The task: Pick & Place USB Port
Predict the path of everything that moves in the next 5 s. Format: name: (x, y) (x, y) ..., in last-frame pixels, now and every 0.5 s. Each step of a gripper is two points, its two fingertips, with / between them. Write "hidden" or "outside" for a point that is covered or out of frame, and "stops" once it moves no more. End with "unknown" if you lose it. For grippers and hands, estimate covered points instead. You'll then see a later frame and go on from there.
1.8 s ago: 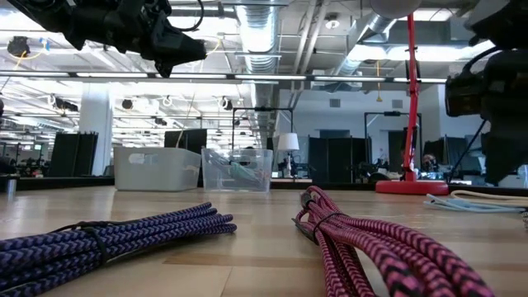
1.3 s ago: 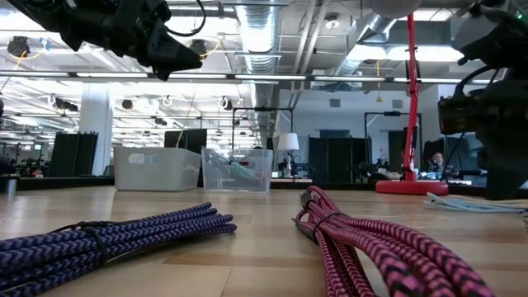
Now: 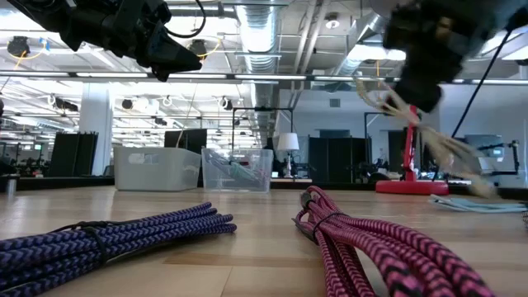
beige cable bundle: (425, 134) (335, 117) (285, 116) (257, 131) (242, 149) (241, 147) (233, 164) stops
robot's left gripper: (199, 66)/(197, 61) (199, 67)/(197, 62) (198, 69)/(196, 64) (198, 69)/(196, 64) (198, 69)/(196, 64) (198, 69)/(196, 64) (198, 70)/(196, 65) (170, 60)/(168, 57) (146, 70)/(143, 67) (143, 83)/(140, 80) (145, 80)/(142, 77)
robot's right gripper: (381, 107)/(381, 107) (312, 83)/(312, 83) (274, 84)/(274, 84) (238, 94)/(238, 94) (227, 128)/(227, 128) (232, 111)/(234, 114) (232, 84)/(234, 89) (266, 41)/(265, 46) (331, 49)/(327, 55) (429, 113)/(425, 120) (475, 159)/(474, 161)

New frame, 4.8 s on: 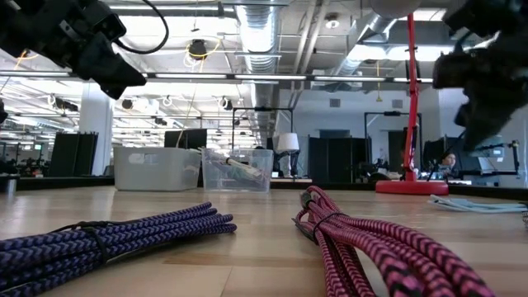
robot's right gripper: (468, 147)/(465, 151) (456, 150)/(455, 152) (523, 121)/(519, 132) outside outside outside/(523, 206) outside/(522, 205) (504, 186)/(497, 189) (522, 206)/(510, 208) (515, 212)/(496, 213) (492, 214)/(485, 213)

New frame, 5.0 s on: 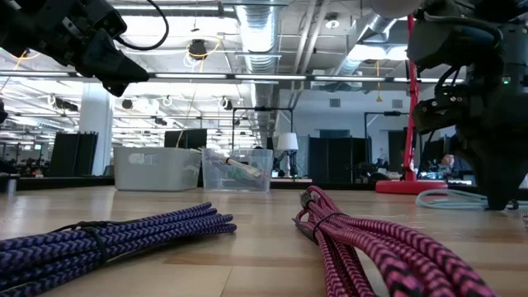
light blue cable bundle: (478, 201) (452, 185) (394, 135) (295, 99) (254, 113) (244, 157) (243, 149) (236, 159) stops
robot's left gripper: (146, 78)/(144, 75) (146, 78)/(144, 75) (146, 78)/(144, 75) (146, 78)/(144, 75) (146, 78)/(143, 75) (146, 79)/(143, 75) (146, 79)/(143, 75) (146, 78)/(143, 75) (146, 79)/(143, 75) (146, 79)/(143, 75) (137, 96)/(134, 92)
robot's right gripper: (492, 214)/(485, 213) (465, 189)/(464, 189) (350, 118)/(350, 118) (279, 79)/(279, 79) (237, 94)/(237, 94) (235, 145)/(235, 145) (232, 134)/(235, 137) (227, 112)/(231, 120) (217, 72)/(218, 81) (279, 39)/(275, 49) (330, 69)/(326, 76)

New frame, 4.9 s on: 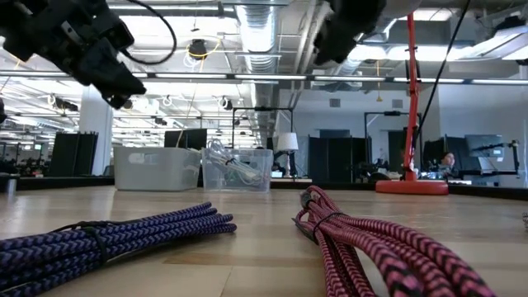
robot's left gripper: (143, 91)/(139, 87) (86, 95)/(80, 87) (101, 58)/(94, 49) (72, 94)/(65, 86) (62, 113)/(61, 112) (84, 112)/(82, 111) (97, 137)/(95, 136) (93, 150)/(88, 147) (41, 145)/(36, 139) (2, 178)/outside outside
robot's right gripper: (321, 55)/(316, 63) (347, 109)/(346, 109) (331, 102)/(332, 102) (328, 101)/(330, 100) (335, 107)/(336, 106) (361, 85)/(362, 86) (388, 61)/(388, 63) (391, 63)/(391, 66) (391, 64)/(391, 66) (391, 64)/(391, 67) (393, 68)/(392, 70)

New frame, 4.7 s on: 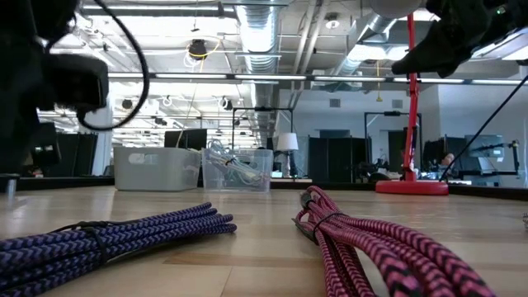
teal cable bundle: hidden hidden hidden hidden (43, 139) (74, 126) (125, 102) (157, 98) (160, 118) (159, 146) hidden
robot's left gripper: (2, 165)/outside outside outside outside (8, 165)/(7, 164) (117, 70)/(116, 70) (143, 54)/(143, 53) (169, 61)/(169, 61) (163, 81)/(163, 81) (165, 124)/(165, 124) (170, 126)/(173, 125)
robot's right gripper: (392, 67)/(392, 70) (393, 68)/(392, 70) (393, 68)/(392, 70) (393, 68)/(392, 70) (393, 68)/(392, 70) (396, 76)/(396, 78) stops

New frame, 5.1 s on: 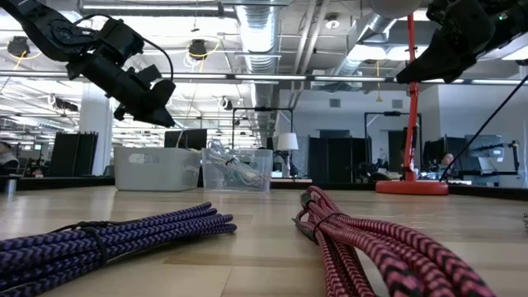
robot's left gripper: (170, 126)/(173, 125) (189, 111)/(189, 109) (196, 99)/(196, 98) (176, 93)/(175, 92) (168, 109)/(167, 108) (176, 123)/(168, 108) (167, 124)/(154, 100) (200, 180)/(186, 160) (188, 184)/(171, 155) (192, 195)/(177, 169) (199, 197)/(185, 172)

